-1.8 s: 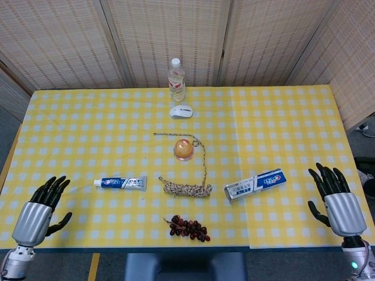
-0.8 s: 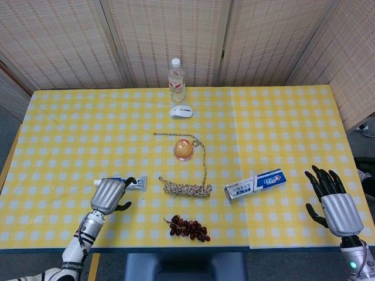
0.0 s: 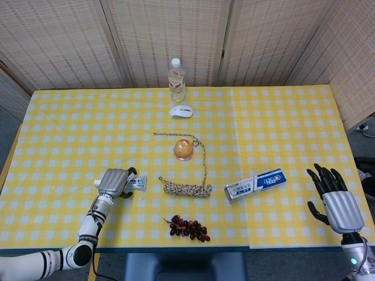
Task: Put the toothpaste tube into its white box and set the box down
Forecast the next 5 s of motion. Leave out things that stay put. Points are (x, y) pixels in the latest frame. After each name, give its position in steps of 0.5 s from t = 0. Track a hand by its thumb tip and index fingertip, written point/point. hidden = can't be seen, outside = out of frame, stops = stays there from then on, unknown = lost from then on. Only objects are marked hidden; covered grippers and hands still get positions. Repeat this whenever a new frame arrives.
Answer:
blue and white toothpaste tube: (121, 183) (121, 184) (126, 184) (139, 185) (146, 186) (142, 187) (139, 187) (138, 187) (142, 179) (158, 161) (171, 157)
white and blue toothpaste box: (255, 184) (255, 184) (255, 184) (255, 184) (255, 184) (255, 184) (254, 184) (250, 182) (246, 177) (227, 183) (212, 187)
left robot hand: (132, 193)/(136, 174) (132, 190)/(134, 176) (136, 189)/(136, 177) (142, 189)/(141, 176) (144, 189)/(141, 174) (141, 190)/(138, 174) (138, 190)/(134, 173) (137, 190)/(133, 173) (139, 181)/(134, 163) (155, 163)/(145, 141) (171, 158)/(160, 137)
right robot hand: (309, 202)/(308, 170) (310, 201)/(309, 169) (309, 200)/(307, 169) (303, 198)/(296, 167) (290, 193)/(277, 165) (273, 191)/(259, 166) (262, 191)/(249, 169) (258, 190)/(249, 173) (251, 187)/(247, 169) (231, 194)/(229, 173) (216, 199)/(217, 176)

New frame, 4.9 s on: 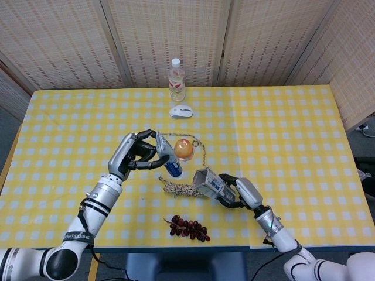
blue and white toothpaste tube: (169, 156) (180, 161) (188, 162) (189, 159) (189, 159) (193, 166) (198, 175) (201, 180) hidden hidden hidden
white and blue toothpaste box: (214, 187) (205, 188) (202, 189) (202, 188) (203, 186) (203, 185) (203, 185) (210, 185) (228, 185) (251, 187) (253, 188)
left robot hand: (168, 157)/(158, 136) (181, 163)/(171, 142) (191, 165)/(182, 144) (191, 159)/(180, 139) (190, 161)/(177, 140) (194, 170)/(186, 145) (198, 178)/(192, 139) (181, 183)/(173, 134) (138, 185)/(144, 146) (101, 191)/(112, 156) (97, 192)/(108, 156)
right robot hand: (219, 198)/(219, 176) (210, 200)/(210, 177) (207, 201)/(208, 178) (206, 200)/(209, 177) (206, 198)/(211, 174) (205, 197)/(210, 173) (205, 197)/(210, 173) (214, 197)/(216, 173) (233, 195)/(229, 173) (258, 197)/(253, 178) (261, 196)/(253, 177)

